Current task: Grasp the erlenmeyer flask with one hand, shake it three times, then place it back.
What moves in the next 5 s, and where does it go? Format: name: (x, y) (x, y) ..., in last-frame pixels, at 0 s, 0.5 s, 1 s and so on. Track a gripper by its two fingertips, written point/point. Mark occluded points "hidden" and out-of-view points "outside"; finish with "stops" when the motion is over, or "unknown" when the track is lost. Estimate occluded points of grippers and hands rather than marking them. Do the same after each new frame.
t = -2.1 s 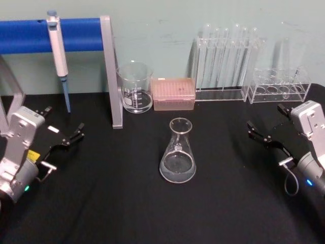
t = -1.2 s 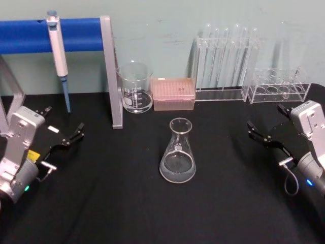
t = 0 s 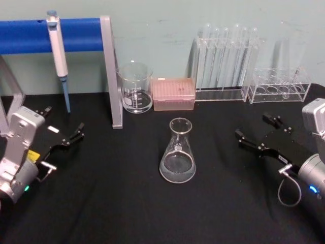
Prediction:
glass erlenmeyer flask: (178, 152) (178, 152) (178, 152) (178, 152) (178, 152) (178, 152) (178, 152) (178, 152) (179, 151) (182, 145) (189, 124)
robot's right gripper: (240, 134)/(267, 117) (221, 151)/(243, 131) (200, 159)/(219, 136) (183, 152)/(201, 130) (172, 147)/(190, 126) (166, 146)/(184, 124) (165, 144)/(183, 123) (166, 142)/(182, 124) (170, 138)/(178, 128) (173, 131)/(182, 122) (182, 107)/(192, 99)

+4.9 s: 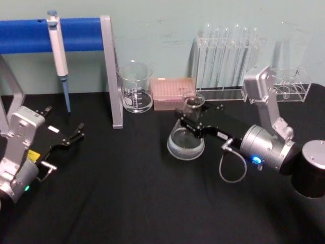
glass erlenmeyer flask: (187, 128) (197, 111) (199, 107) (190, 113) (175, 124) (160, 136) (176, 121) (202, 104) (216, 98) (203, 104) (176, 117)
robot's right gripper: (179, 112)/(189, 104) (190, 93)/(201, 84) (195, 88)/(206, 80) (179, 95)/(190, 86) (153, 112)/(163, 101) (144, 123)/(153, 111) (163, 105)/(173, 95) (198, 85)/(210, 77) (212, 79)/(225, 73) (198, 85)/(211, 78) (167, 100)/(178, 91)

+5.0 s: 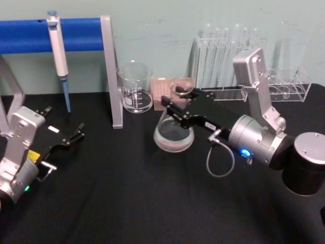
glass erlenmeyer flask: (176, 117) (154, 135) (156, 136) (183, 115) (203, 102) (206, 101) (189, 111) (179, 123) (177, 131) (176, 138) (175, 144)
robot's right gripper: (167, 100)/(178, 91) (142, 119)/(152, 108) (144, 120)/(154, 109) (175, 97)/(186, 88) (198, 83)/(210, 76) (201, 82)/(214, 75) (180, 94)/(192, 86) (168, 106)/(179, 97) (168, 115)/(179, 106) (166, 122)/(176, 113) (165, 129)/(174, 120)

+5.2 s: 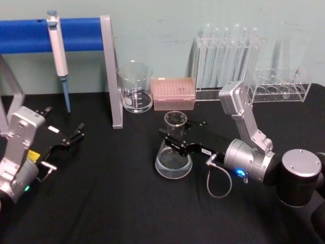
glass erlenmeyer flask: (174, 146) (173, 150) (174, 152) stops
robot's right gripper: (164, 131)/(174, 122) (163, 137)/(172, 128) (163, 137)/(172, 128) (161, 140)/(175, 126) (158, 143)/(179, 123) (168, 148)/(188, 127) (186, 147)/(206, 125) (206, 125)/(231, 109) (210, 122)/(236, 108) stops

